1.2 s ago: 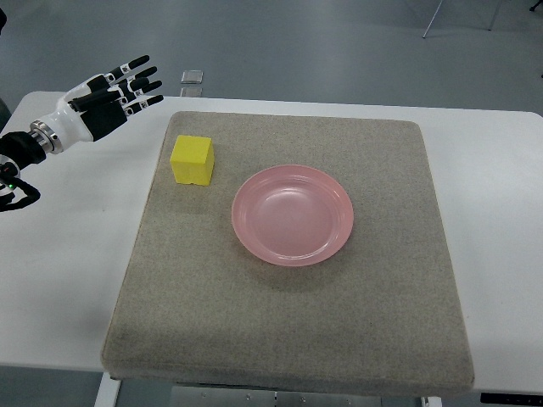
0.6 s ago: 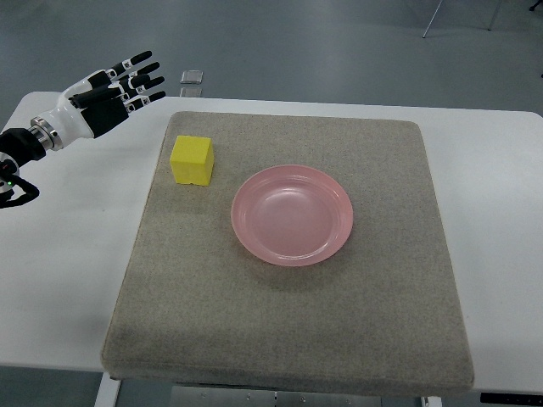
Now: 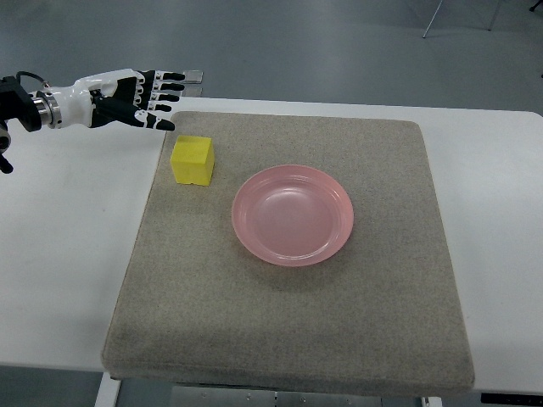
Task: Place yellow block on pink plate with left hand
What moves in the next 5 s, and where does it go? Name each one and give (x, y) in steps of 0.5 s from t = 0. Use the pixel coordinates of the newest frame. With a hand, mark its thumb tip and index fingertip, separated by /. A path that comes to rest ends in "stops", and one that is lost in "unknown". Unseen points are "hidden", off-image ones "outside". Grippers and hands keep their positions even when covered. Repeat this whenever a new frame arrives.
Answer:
yellow block: (193, 160) (193, 160) (193, 160) (193, 160) (192, 147) (227, 159) (274, 188) (298, 201) (310, 204) stops
black and white robot hand: (174, 128)/(184, 77) (171, 158)/(197, 105) (186, 175)/(224, 125) (187, 184)/(226, 142) (189, 168)/(217, 140) (221, 179)/(249, 158) (266, 208)/(296, 189) (280, 208)/(320, 170) (276, 177)/(322, 112) (240, 67)/(242, 24) (189, 74)/(193, 51)

